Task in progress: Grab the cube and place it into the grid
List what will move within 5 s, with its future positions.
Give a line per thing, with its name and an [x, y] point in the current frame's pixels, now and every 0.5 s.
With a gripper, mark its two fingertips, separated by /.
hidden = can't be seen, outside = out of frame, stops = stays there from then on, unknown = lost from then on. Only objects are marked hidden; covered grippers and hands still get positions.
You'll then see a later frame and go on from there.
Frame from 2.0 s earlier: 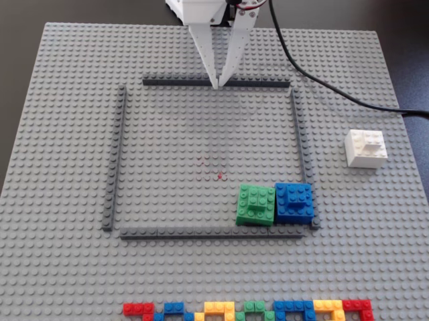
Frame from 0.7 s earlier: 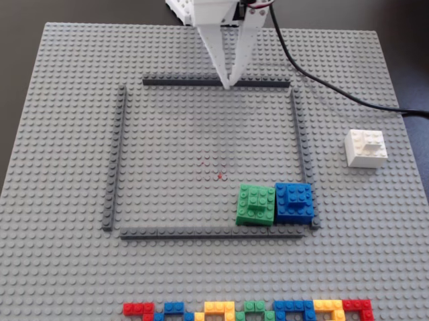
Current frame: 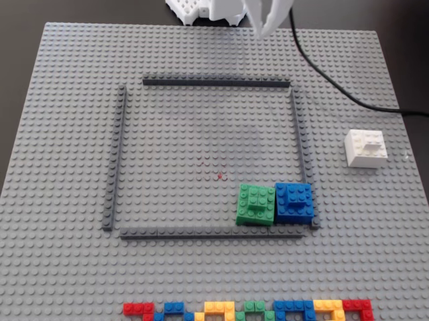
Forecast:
white lego cube: [366, 148] [366, 148] [366, 148] [366, 148] [366, 148] [366, 148] [366, 148] [366, 150] [364, 140] [356, 105] [310, 102]
white robot gripper: [259, 38]/[264, 35] [327, 32]/[332, 30] [379, 64]/[385, 61] [375, 107]/[382, 104] [369, 124]/[391, 123] [364, 134]/[402, 135] [361, 140]/[394, 142] [360, 143]/[383, 144] [358, 133]/[381, 132] [350, 93]/[375, 90] [300, 88]/[328, 86]

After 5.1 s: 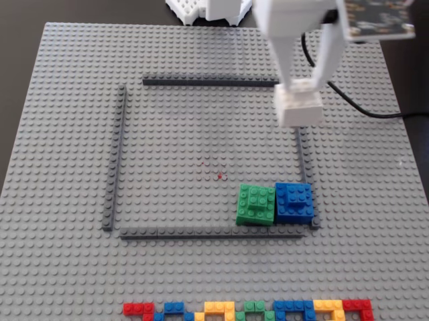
white lego cube: [298, 103] [263, 134] [228, 164] [212, 183] [214, 195] [222, 205] stops
white robot gripper: [288, 89]/[316, 87] [251, 120]/[279, 119] [214, 152]/[242, 151] [199, 171]/[227, 171] [201, 183]/[228, 182] [209, 193]/[236, 193] [208, 196]/[237, 196] [207, 198]/[244, 198] [206, 199]/[242, 199] [205, 194]/[241, 195] [206, 141]/[243, 143]

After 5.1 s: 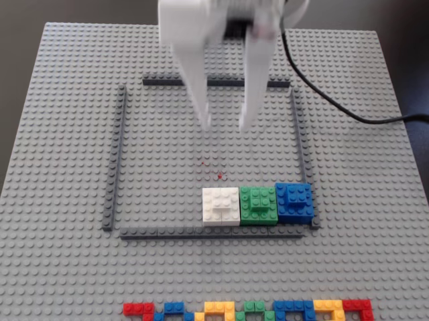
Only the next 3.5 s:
white robot gripper: [206, 128]/[243, 130] [214, 25]/[220, 21] [206, 33]/[211, 29] [207, 70]/[212, 67] [207, 94]/[213, 91] [211, 93]/[216, 90] [209, 90]/[214, 87] [208, 89]/[214, 86]

